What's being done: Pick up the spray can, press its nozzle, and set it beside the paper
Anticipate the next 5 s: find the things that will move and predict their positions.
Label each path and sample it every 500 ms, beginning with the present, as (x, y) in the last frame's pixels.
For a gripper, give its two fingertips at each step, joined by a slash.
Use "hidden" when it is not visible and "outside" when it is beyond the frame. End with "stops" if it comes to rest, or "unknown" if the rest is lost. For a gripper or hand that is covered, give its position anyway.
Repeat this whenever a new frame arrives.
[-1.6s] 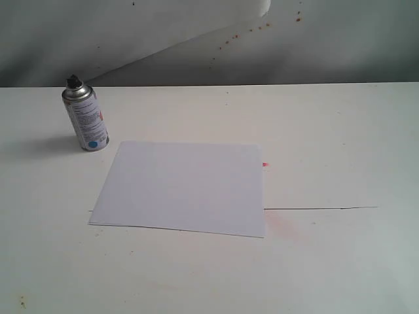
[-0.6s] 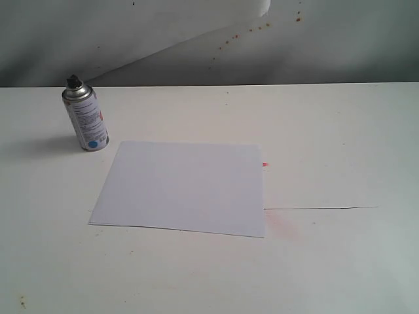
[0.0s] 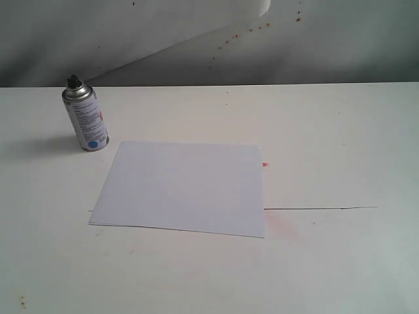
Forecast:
robot's left gripper: outside outside outside outside (8, 97)/(22, 96) (3, 150)/(63, 144) (4, 91)/(67, 92) (56, 97)/(103, 118) (42, 109)/(78, 137) (48, 97)/(75, 131) (43, 95)/(65, 123)

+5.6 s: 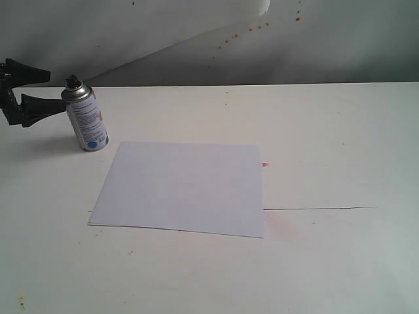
robot's left gripper: (49, 75)/(64, 105) (53, 82)/(67, 107) (64, 82)/(77, 108) (85, 90)/(97, 114) (89, 99)/(100, 123) (89, 99)/(100, 123) (94, 112)/(105, 132) (95, 106)/(107, 125) (104, 106)/(115, 126) (105, 110)/(113, 122) (101, 109)/(109, 118)

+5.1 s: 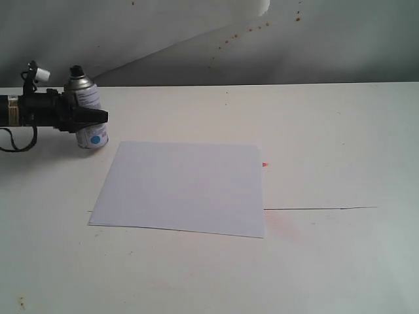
spray can with black nozzle: (86, 110) (76, 38) (147, 29) (151, 23) (156, 17) (155, 22) (139, 53) (145, 60) (158, 73) (162, 83) (161, 93)
robot's left gripper: (99, 105)/(106, 114) (95, 32)/(104, 40) (166, 27)/(174, 36) (153, 12)/(177, 5) (168, 1)/outside (152, 16)/(180, 20) (130, 48)/(157, 62) (147, 55)/(169, 79) (165, 47)/(190, 69) (157, 70)/(177, 96) (156, 66)/(173, 95)

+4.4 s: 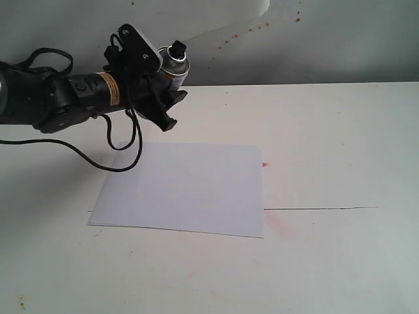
spray can with black nozzle: (162, 81) (161, 91) (160, 93) (153, 87) (133, 100) (129, 120) (134, 143) (149, 154) (154, 158) (151, 163) (164, 167)
robot's left gripper: (165, 69)/(185, 94) (147, 63)/(166, 92) (162, 92)/(171, 124) (148, 66)/(174, 83) (128, 91)/(147, 118) (120, 127)/(129, 158) (147, 139)/(146, 171) (163, 147)/(159, 176) (162, 157)/(158, 185) (159, 163)/(154, 191) (173, 168)/(171, 195)

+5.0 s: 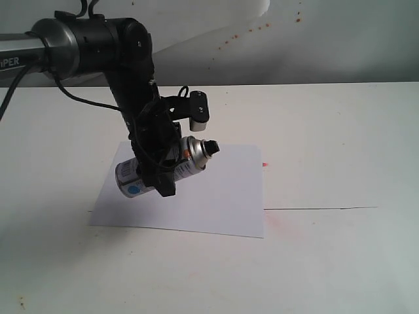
spray can with black nozzle: (164, 167) (164, 167) (164, 167) (165, 167) (168, 156) (169, 143) (160, 155) (160, 157) (163, 156) (168, 154) (168, 154)
robot's left gripper: (173, 168)/(171, 195) (173, 168)/(171, 195) (173, 168)/(171, 195) (173, 168)/(171, 195) (168, 167)/(166, 194) (174, 134)/(178, 164) (162, 153)/(163, 182) (162, 153)/(163, 182) (166, 151)/(169, 180) (170, 149)/(175, 177) (170, 149)/(175, 177)
robot's right gripper: outside outside outside outside outside (326, 131)/(326, 131) (292, 132)/(292, 132) (248, 131)/(248, 131) (233, 135)/(233, 135) (223, 138)/(223, 138) (226, 139)/(226, 139)

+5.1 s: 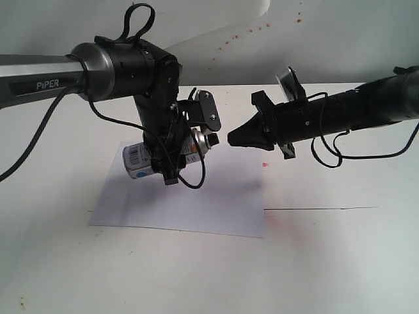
spray can with black nozzle: (168, 154) (167, 156) (165, 156) (164, 156) (164, 156) (166, 155) (177, 140) (202, 98) (163, 40) (146, 12) (146, 5)
robot's left gripper: (170, 149)/(175, 177) (168, 151)/(173, 180) (166, 152)/(171, 181) (166, 152)/(171, 181) (166, 152)/(171, 181) (168, 151)/(173, 180) (177, 142)/(185, 170) (203, 94)/(222, 118) (176, 31)/(202, 45) outside/(176, 8) outside/(180, 7)
robot's right gripper: (226, 139)/(226, 139) (217, 141)/(217, 141) (212, 143)/(212, 143) (212, 143)/(212, 143) (212, 143)/(212, 143) (289, 107)/(289, 107) outside outside outside outside outside

